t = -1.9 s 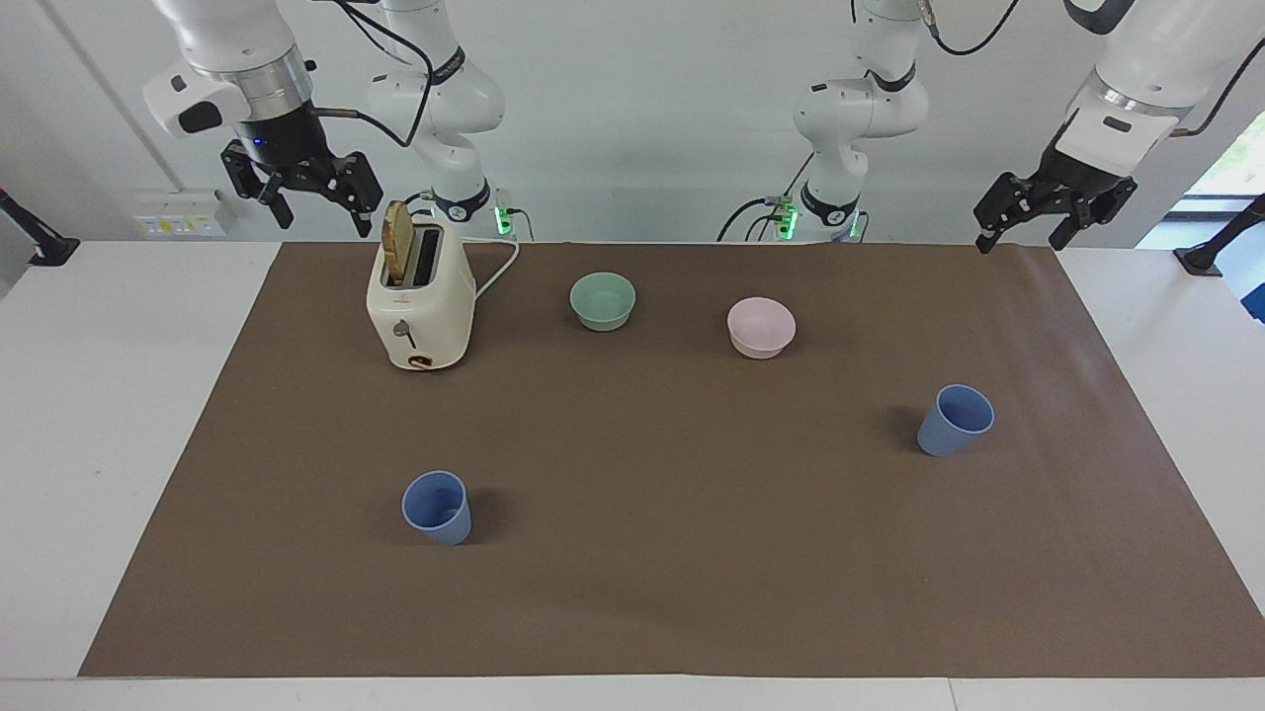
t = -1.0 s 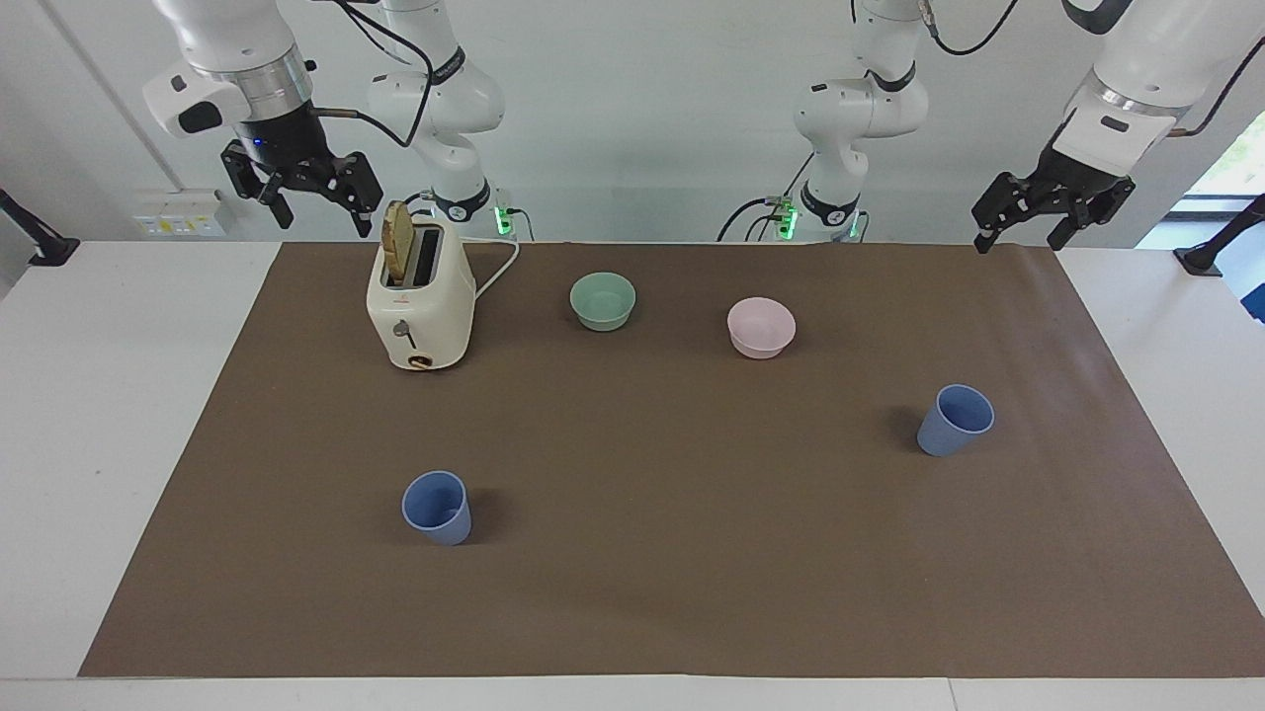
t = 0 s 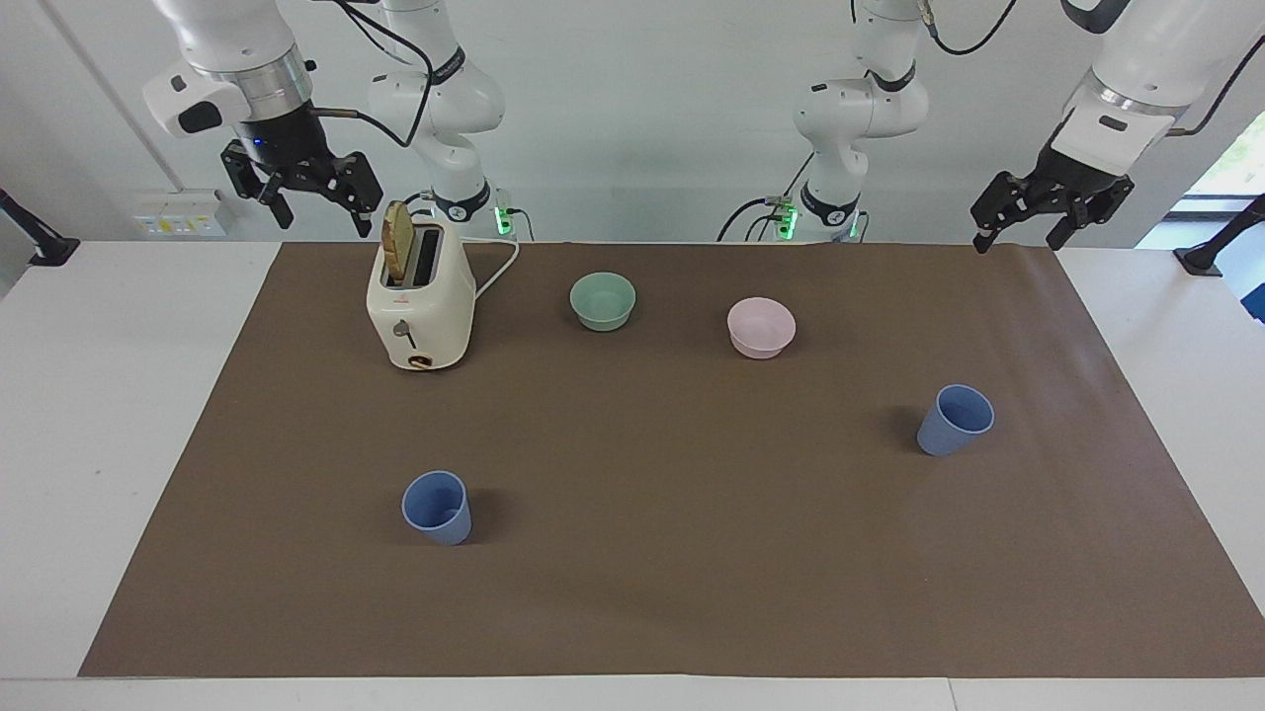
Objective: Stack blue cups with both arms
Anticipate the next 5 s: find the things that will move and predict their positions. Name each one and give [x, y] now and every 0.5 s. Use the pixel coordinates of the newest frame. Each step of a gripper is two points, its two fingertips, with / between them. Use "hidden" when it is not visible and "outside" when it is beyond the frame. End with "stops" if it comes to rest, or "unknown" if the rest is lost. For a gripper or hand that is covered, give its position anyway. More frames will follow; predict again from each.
blue cup: [955, 421] [955, 421] [955, 421] [955, 421] [955, 421] [955, 421] [955, 421] [955, 421] [955, 421] [961, 417] [854, 407]
robot's left gripper: [984, 247]/[1052, 244] [982, 250]/[1050, 247] [980, 252]/[1048, 249] [980, 252]/[1048, 249] [983, 285]/[1047, 281] [1016, 369]/[1068, 355] [980, 416]/[1022, 398] [962, 414]/[1002, 397] [973, 414]/[979, 411] [982, 406]/[984, 406] [873, 394]/[875, 393]

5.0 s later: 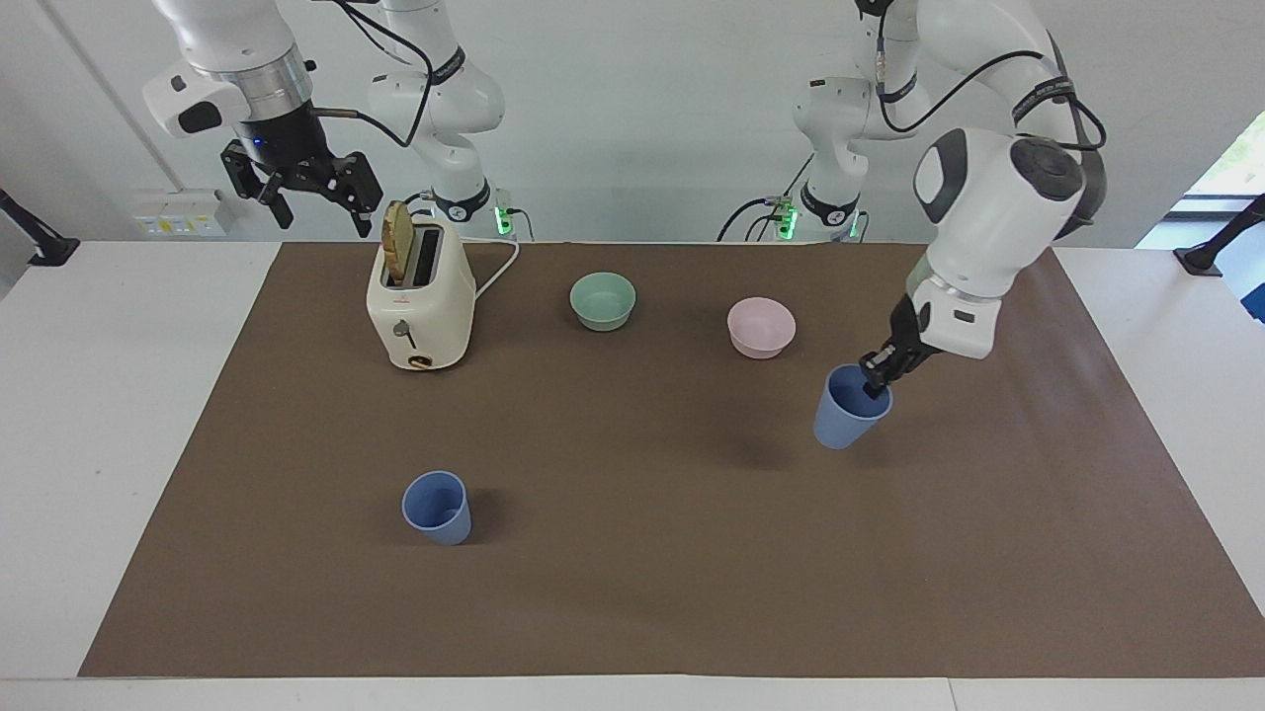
blue cup: [852, 407] [726, 407] [697, 421] stops
robot's left gripper: [871, 394]/[873, 393] [734, 392]/[736, 391] [716, 411]/[718, 411] [709, 416]/[711, 415] [703, 425]/[730, 413] [746, 415]/[799, 397] [871, 384]/[931, 374] [964, 354]/[1029, 353] [985, 288]/[1054, 289] [990, 256]/[1062, 257] [987, 255]/[1058, 257]
robot's right gripper: [291, 223]/[363, 232] [291, 223]/[363, 232] [291, 223]/[363, 232] [290, 224]/[363, 232] [289, 224]/[361, 232] [287, 231]/[360, 239] [305, 307]/[377, 313] [348, 419]/[417, 422] [363, 483]/[428, 486] [383, 507]/[423, 509] [405, 509]/[408, 509]

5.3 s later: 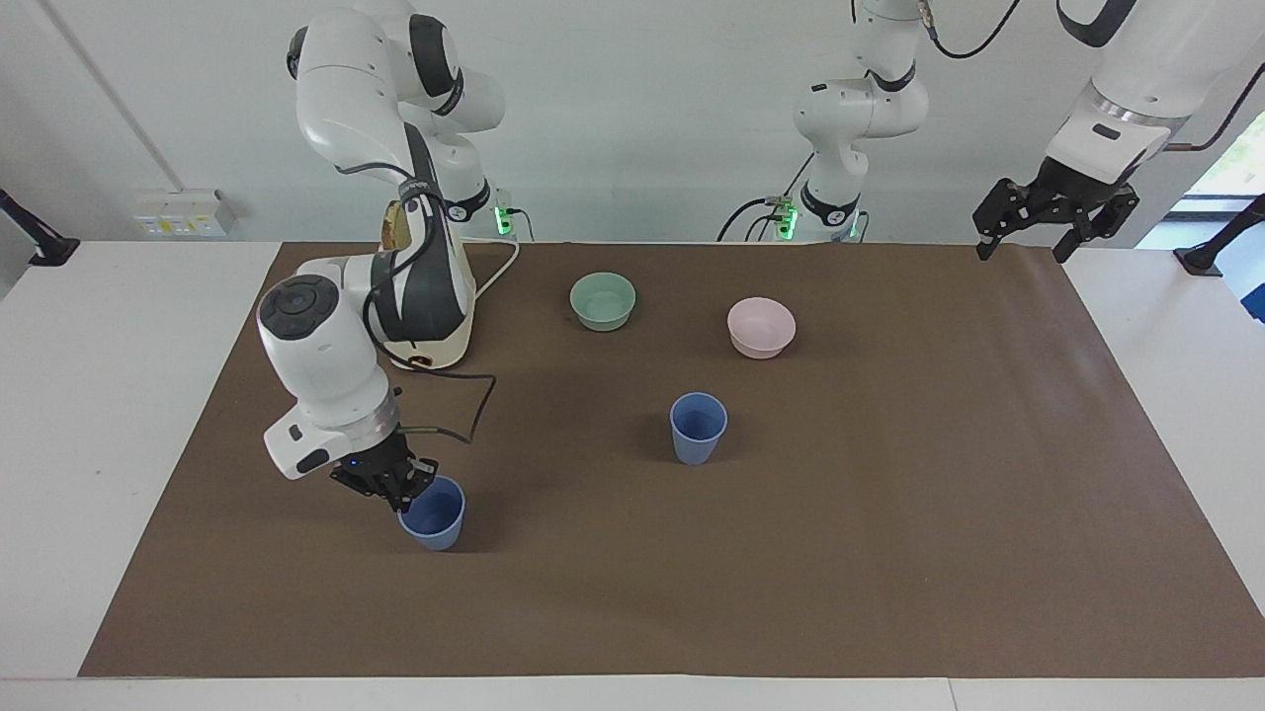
blue cup: [431, 511] [516, 435] [640, 379] [690, 369] [700, 376] [705, 386] [707, 397] [702, 408] [700, 423] stops
robot's right gripper: [404, 494]/[408, 495] [498, 411]/[502, 410] [628, 363]/[631, 363] [664, 361]/[667, 361] [674, 371]/[677, 370] [680, 384]/[684, 384] [677, 390]/[680, 390] [675, 391]/[682, 390] [672, 390]/[688, 388] [500, 371]/[568, 376] [316, 264]/[386, 277]

